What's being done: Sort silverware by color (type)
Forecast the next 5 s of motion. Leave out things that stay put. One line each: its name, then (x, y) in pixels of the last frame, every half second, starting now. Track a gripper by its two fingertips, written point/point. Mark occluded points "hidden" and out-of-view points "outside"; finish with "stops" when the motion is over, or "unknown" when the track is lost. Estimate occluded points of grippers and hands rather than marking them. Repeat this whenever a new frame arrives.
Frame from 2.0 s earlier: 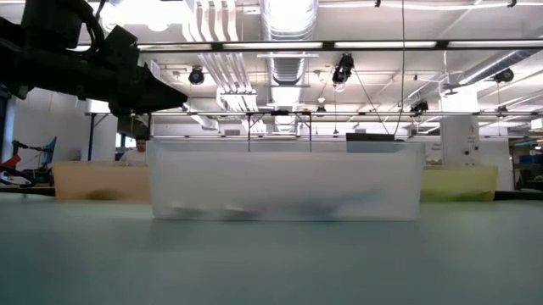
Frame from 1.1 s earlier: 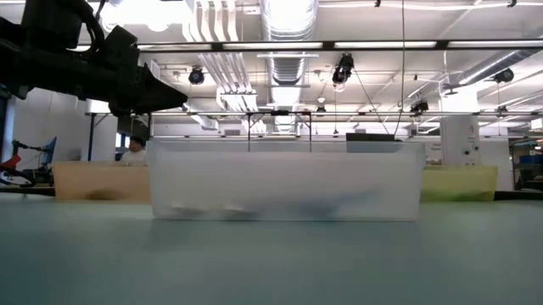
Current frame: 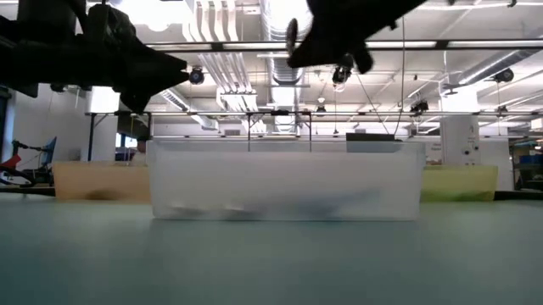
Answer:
metal spoon: (292, 53) (239, 63) (215, 46) (215, 56) (215, 74) (175, 131) hidden hidden hidden hidden hidden
robot's left gripper: (189, 75)/(187, 65) (208, 62)/(206, 50) (220, 80)/(220, 68) (224, 75)/(224, 74) (222, 79)/(222, 79) (160, 154)/(160, 154) (163, 156)/(170, 156) (206, 117)/(211, 113) (208, 115)/(213, 110) stops
robot's right gripper: (290, 65)/(291, 65) (237, 59)/(237, 59) (215, 39)/(215, 40) (217, 48)/(217, 48) (241, 57)/(246, 61) (318, 116)/(324, 119) (439, 120)/(449, 125) outside outside outside outside

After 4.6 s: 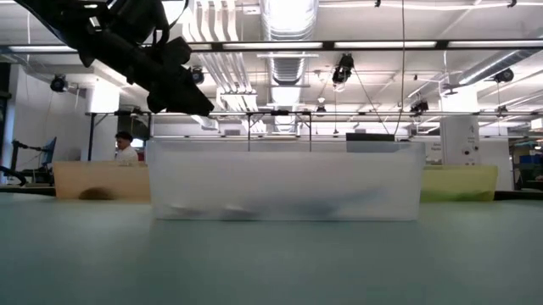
gray plastic utensil: hidden hidden (342, 114) (361, 197) (351, 199) stops
metal spoon: hidden hidden hidden hidden hidden hidden hidden (382, 69) (335, 62) (288, 54) (268, 48)
robot's left gripper: (209, 114)/(213, 110) (209, 114)/(213, 109) (209, 115)/(213, 110) (205, 121)/(209, 116) (205, 121)/(209, 116) (205, 120)/(209, 115) (206, 119)/(210, 114) (221, 91)/(218, 81) (255, 81)/(257, 73) (270, 72)/(272, 63) (275, 64)/(276, 60)
robot's right gripper: outside outside (326, 99)/(327, 100) (355, 98)/(361, 113) outside outside outside (385, 84)/(385, 84) (295, 37)/(295, 37) (271, 49)/(271, 49) (267, 43)/(267, 43)

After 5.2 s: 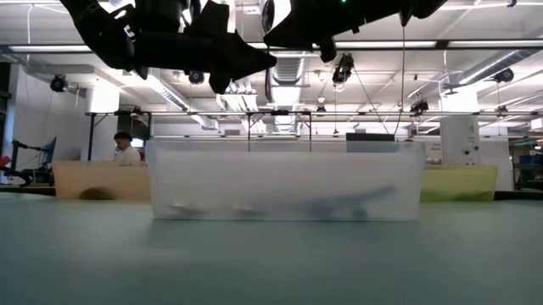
metal spoon: (267, 48) (204, 95) hidden hidden hidden hidden hidden hidden hidden hidden hidden
robot's left gripper: (276, 62)/(276, 62) (238, 103)/(238, 103) (150, 140)/(150, 140) (153, 156)/(158, 158) (162, 111)/(162, 102) (148, 83)/(144, 72) (149, 81)/(145, 71) (149, 87)/(146, 77) stops
robot's right gripper: (266, 42)/(266, 43) (311, 58)/(315, 63) (366, 95)/(370, 96) (369, 107)/(371, 108) (395, 129)/(396, 133) (407, 139)/(408, 143) (415, 155)/(416, 159) (419, 162)/(420, 166) stops

